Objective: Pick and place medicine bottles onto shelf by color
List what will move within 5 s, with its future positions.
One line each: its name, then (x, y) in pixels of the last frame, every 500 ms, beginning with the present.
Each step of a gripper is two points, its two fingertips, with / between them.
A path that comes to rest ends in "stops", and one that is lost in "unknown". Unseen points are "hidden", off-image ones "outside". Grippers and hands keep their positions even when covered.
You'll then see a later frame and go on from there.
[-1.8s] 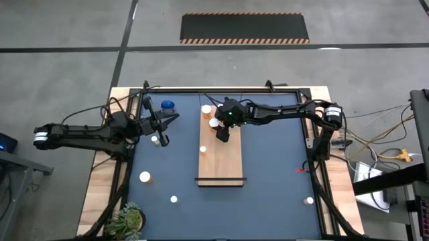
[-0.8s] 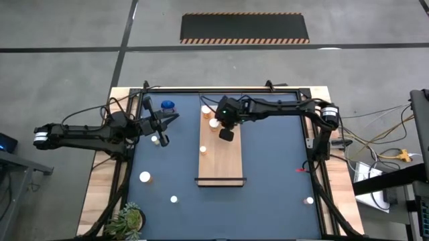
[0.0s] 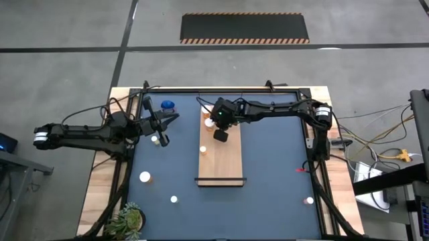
robot's left gripper: (179, 115)/(179, 115) (179, 115)/(179, 115) (179, 115)/(179, 115) (179, 115)/(179, 115) (179, 115)/(179, 115) (179, 115)/(179, 115) (183, 117)/(183, 117) (193, 131)/(193, 131) (195, 129)/(195, 129) (200, 127)/(200, 127) (202, 125)/(202, 125)
robot's right gripper: (215, 123)/(215, 123) (214, 121)/(214, 121) (213, 119)/(213, 118) (205, 118)/(205, 118) (204, 122)/(204, 121) (204, 120)/(204, 120) (212, 125)/(212, 125) (225, 135)/(225, 135) (231, 134)/(231, 134) stops

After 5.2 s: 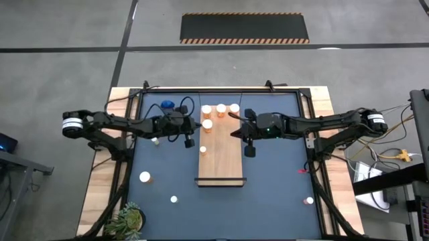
small amber bottle with white cap: (156, 140) (156, 140) (156, 140) hidden hidden hidden hidden hidden hidden hidden (215, 148)
robot's left gripper: (202, 126)/(202, 126) (199, 123)/(199, 123) (161, 136)/(161, 136) (153, 137)/(155, 139) (153, 136)/(160, 141) (154, 139)/(157, 142) (168, 140)/(171, 143) (199, 134)/(200, 138) (216, 134)/(215, 139) (217, 140)/(217, 145) (215, 144)/(214, 148)
robot's right gripper: (230, 134)/(230, 134) (222, 130)/(222, 130) (225, 127)/(225, 127) (226, 129)/(226, 129) (226, 130)/(226, 130) (227, 130)/(227, 130) (233, 128)/(233, 128) (238, 133)/(238, 133) (246, 133)/(246, 133) stops

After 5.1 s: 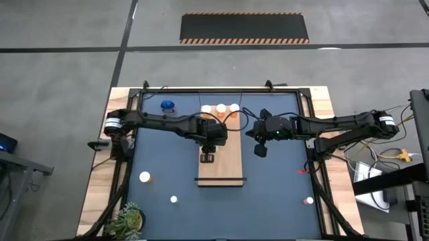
robot's left gripper: (215, 144)/(215, 148) (215, 146)/(215, 151) (215, 147)/(215, 151) (216, 144)/(214, 153) (208, 142)/(207, 152) (203, 151)/(202, 162) (200, 149)/(199, 159) (198, 146)/(198, 156) (198, 148)/(198, 157) (199, 154)/(199, 155) (200, 155)/(200, 155)
robot's right gripper: (245, 134)/(245, 134) (245, 134)/(245, 134) (245, 134)/(245, 134) (245, 134)/(245, 134) (242, 134)/(242, 134) (235, 135)/(235, 135) stops

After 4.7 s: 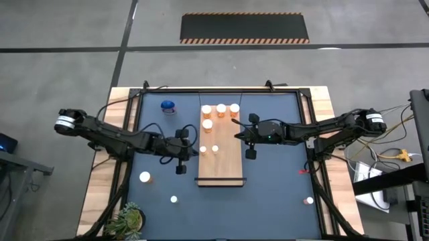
robot's left gripper: (199, 154)/(199, 154) (201, 154)/(201, 154) (201, 154)/(201, 154) (201, 150)/(201, 150) (200, 140)/(200, 140) (195, 134)/(195, 134) (186, 129)/(186, 129) stops
robot's right gripper: (234, 136)/(234, 136) (234, 136)/(234, 136) (234, 136)/(234, 136) (233, 134)/(233, 134) (236, 135)/(236, 135) (227, 131)/(227, 131) (230, 133)/(230, 133) (260, 150)/(260, 150) (280, 190)/(280, 190) (308, 203)/(309, 203) (306, 205)/(318, 203)

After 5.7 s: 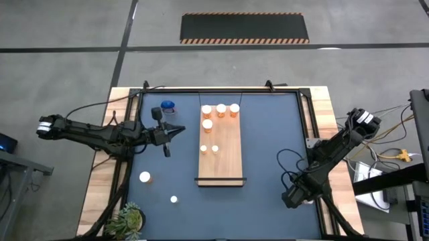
small amber bottle with white cap: (308, 201) (306, 201) (293, 192) (269, 163) (249, 144) (236, 143) (232, 146) (232, 147) (232, 146) hidden hidden
robot's right gripper: (302, 206)/(313, 202) (305, 205)/(310, 203) (295, 198)/(299, 197) (265, 165)/(268, 164) (244, 142)/(248, 140) (233, 144)/(236, 141) (231, 149)/(234, 146) (231, 150)/(234, 147) (230, 152)/(235, 146) (233, 146)/(238, 140) (241, 147)/(243, 145)

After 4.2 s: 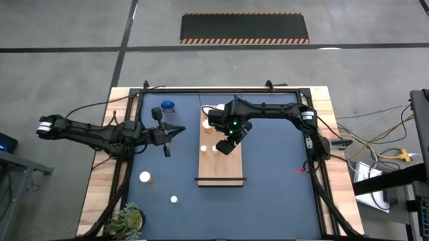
robot's right gripper: (231, 151)/(236, 145) (236, 145)/(240, 141) (239, 147)/(240, 146) (237, 147)/(238, 147) (236, 148)/(237, 147) (233, 152)/(234, 152) (236, 153)/(237, 153) (234, 158)/(234, 157) (231, 156)/(232, 155) (235, 157)/(236, 157) (241, 155)/(242, 154)

